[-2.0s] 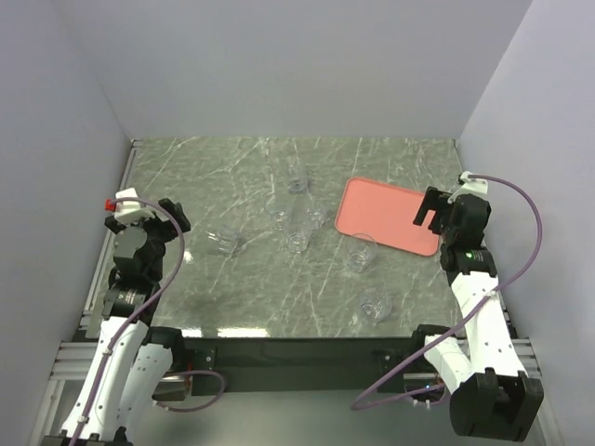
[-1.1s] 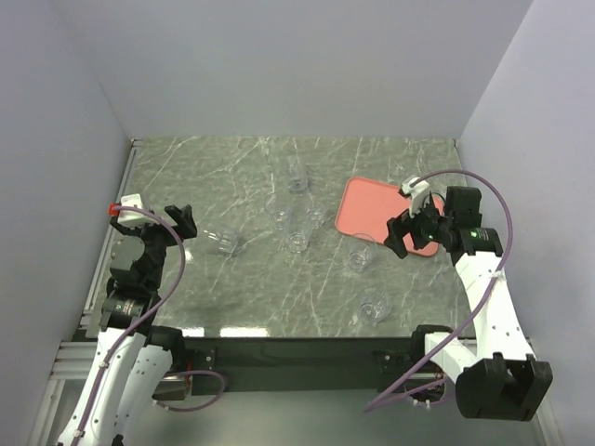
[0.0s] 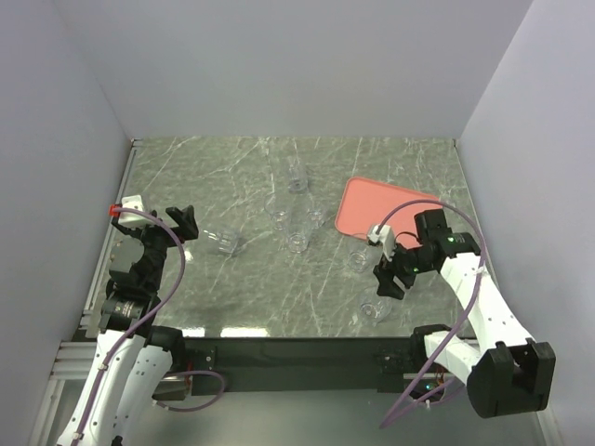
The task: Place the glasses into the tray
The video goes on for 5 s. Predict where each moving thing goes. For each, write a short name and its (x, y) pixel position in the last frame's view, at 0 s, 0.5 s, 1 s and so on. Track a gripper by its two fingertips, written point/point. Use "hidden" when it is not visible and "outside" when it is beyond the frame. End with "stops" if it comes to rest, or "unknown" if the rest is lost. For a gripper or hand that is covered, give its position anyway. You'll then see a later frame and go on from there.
clear glass tumbler: (375, 306) (375, 306) (381, 300) (402, 278) (414, 238) (422, 214) (429, 200) stops
robot's left gripper: (156, 211)/(191, 206) (156, 211)/(191, 206) (156, 211)/(191, 206) (157, 211)/(192, 206) (157, 211)/(192, 206) (157, 211)/(192, 206) (157, 211)/(192, 206) (158, 211)/(193, 206) (159, 211)/(194, 207) (199, 209)/(227, 210) (259, 229)/(278, 231)
robot's right gripper: (378, 293)/(385, 273) (376, 297)/(379, 289) (381, 287)/(381, 287) (408, 264)/(408, 264) (425, 231)/(425, 231) (444, 205)/(444, 205) (447, 196)/(447, 196) (449, 199)/(449, 199) (444, 196)/(454, 200) (438, 199)/(457, 203) (412, 224)/(428, 220)

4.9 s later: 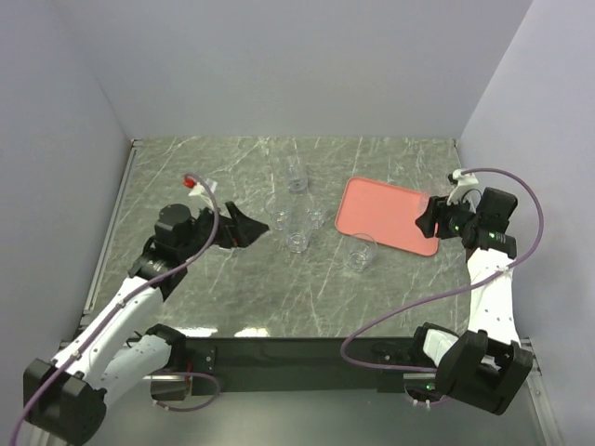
clear glass tumbler: (361, 252) (361, 252) (361, 252) (361, 252) (361, 253) (366, 237) (363, 212) (362, 191) stops
robot's left gripper: (247, 225)/(267, 226) (294, 239)/(314, 241) (319, 243)/(343, 245) (331, 245)/(356, 247) (345, 247)/(347, 247) (349, 237)/(349, 237) (351, 201)/(351, 201) (348, 184)/(348, 185) (350, 178)/(351, 178) (349, 177)/(350, 177) (345, 177)/(355, 177)
robot's right gripper: (417, 221)/(434, 218) (404, 234)/(419, 229) (408, 234)/(424, 230) stops

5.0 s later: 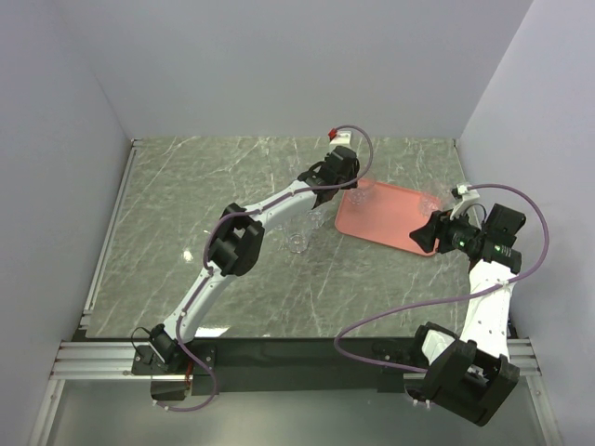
clear glass tumbler: (297, 233) (297, 233) (297, 233) (297, 233) (297, 233) (297, 233) (298, 234) (307, 237) (327, 244) (364, 227) (385, 211)
robot's left gripper: (345, 177)/(355, 177) (337, 164)/(361, 166) (277, 167)/(307, 170) (218, 186)/(254, 189) (189, 199)/(227, 200) stops
robot's right gripper: (411, 233)/(426, 229) (410, 235)/(425, 230) (397, 243)/(410, 234) (353, 242)/(362, 228) (312, 233)/(325, 225) (305, 226)/(317, 223) (308, 227)/(314, 226) (316, 230)/(316, 230) (333, 238)/(333, 237) (383, 219)/(383, 219) (399, 206)/(399, 206)

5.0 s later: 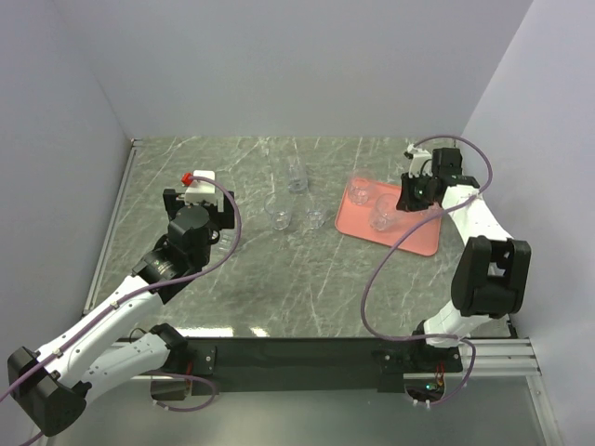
clear glass tumbler: (385, 212) (389, 202) (391, 195) stops
robot's left gripper: (186, 198)/(224, 199) (186, 198)/(224, 199) (187, 198)/(224, 199) (187, 198)/(225, 200) (188, 198)/(225, 200) (190, 198)/(227, 201) (203, 205)/(239, 206) (206, 229)/(234, 219) (187, 229)/(207, 210) (194, 226)/(208, 214) (209, 231)/(215, 225)
robot's right gripper: (398, 207)/(399, 207) (404, 195)/(404, 195) (404, 190)/(404, 190) (404, 189)/(404, 189) (402, 189)/(405, 189) (400, 181)/(414, 178) (392, 216)/(405, 208) (387, 238)/(400, 229) stops

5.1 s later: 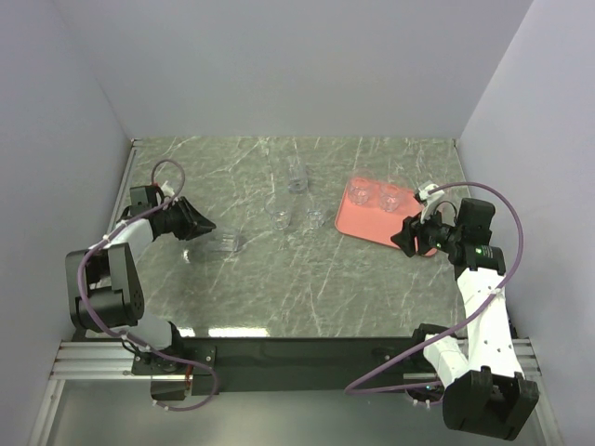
tall faceted clear glass: (222, 241) (221, 236) (257, 244) (300, 248) (330, 232) (347, 217) (353, 211) stops
robot's left gripper: (211, 229)/(215, 226) (217, 221)/(217, 221) (256, 231)/(256, 231) (302, 254)/(302, 254) (338, 231)/(338, 231) (354, 222)/(354, 222) (359, 217)/(359, 218) (360, 203)/(365, 214) (339, 184)/(353, 206) (246, 179)/(275, 199) (193, 200)/(230, 210)
robot's right gripper: (392, 237)/(404, 228) (393, 237)/(406, 228) (393, 237)/(406, 228) (393, 238)/(406, 229) (399, 236)/(413, 227) (404, 234)/(419, 226) (407, 233)/(422, 225) (409, 233)/(424, 225) (407, 235)/(421, 226) (376, 250)/(385, 230) (350, 242)/(349, 215)

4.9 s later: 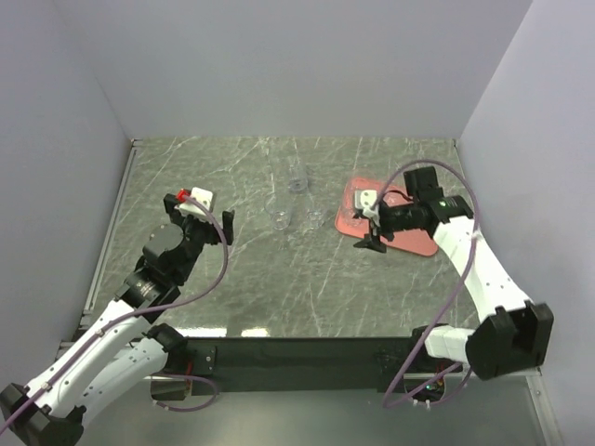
small clear glass: (316, 216) (316, 216) (316, 216) (316, 216) (314, 215) (331, 205) (369, 212) (383, 217) stops
robot's left gripper: (197, 199)/(233, 210) (182, 201)/(219, 205) (178, 201)/(215, 204) (178, 201)/(215, 203) (177, 200)/(214, 203) (178, 200)/(215, 203) (183, 202)/(219, 206) stops
robot's right gripper: (353, 245)/(353, 219) (326, 235)/(323, 214) (317, 223)/(315, 207) (316, 223)/(316, 219) (315, 219)/(315, 219) (324, 202)/(324, 202) (374, 216)/(374, 216) (382, 213)/(382, 213) (379, 211)/(380, 211) (377, 207)/(379, 206) (373, 204)/(381, 201)

